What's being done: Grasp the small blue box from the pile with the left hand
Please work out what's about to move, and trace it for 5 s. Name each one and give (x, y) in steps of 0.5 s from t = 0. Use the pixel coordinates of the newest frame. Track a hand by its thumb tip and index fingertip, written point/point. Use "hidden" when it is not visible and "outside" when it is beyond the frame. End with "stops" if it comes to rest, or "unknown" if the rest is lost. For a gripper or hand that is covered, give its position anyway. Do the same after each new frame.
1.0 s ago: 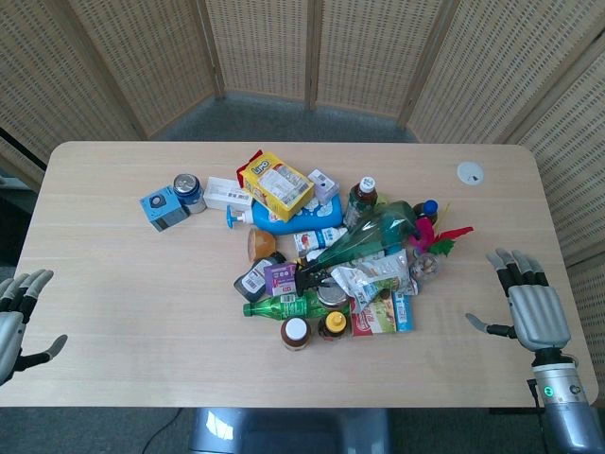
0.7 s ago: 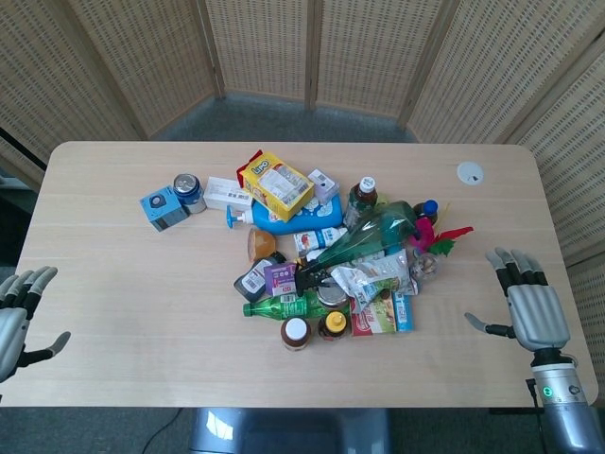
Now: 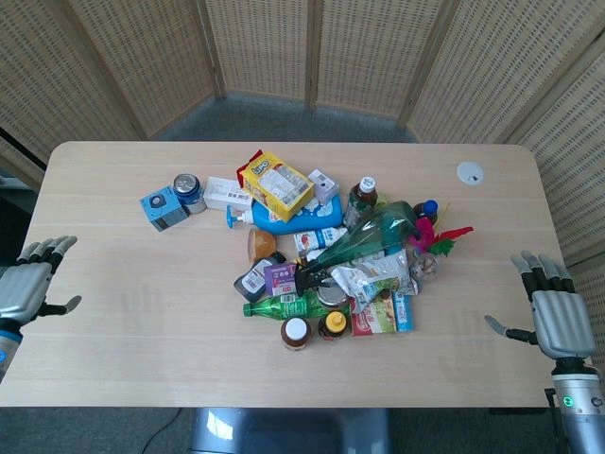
small blue box: (164, 208) (164, 208) (164, 208) (164, 208) (162, 216) (166, 236) (180, 257) (180, 257) (182, 251) (169, 213) (146, 179)
left robot hand: (80, 297)/(76, 238) (119, 262)/(118, 209) (146, 242)/(144, 193) (158, 238)/(153, 192) (157, 246)/(155, 200) (158, 266)/(163, 218) (172, 284)/(184, 232) (177, 278)/(189, 231) (191, 267)/(195, 232) (179, 228)/(177, 189) (155, 192)/(151, 148)
right robot hand: (486, 317)/(512, 256) (510, 319)/(542, 258) (527, 320)/(566, 261) (541, 326)/(585, 267) (541, 327)/(586, 267) (538, 328)/(582, 267) (543, 330)/(589, 271) (550, 332)/(599, 274) (550, 333)/(599, 275) (535, 332)/(578, 276) (530, 333)/(572, 277)

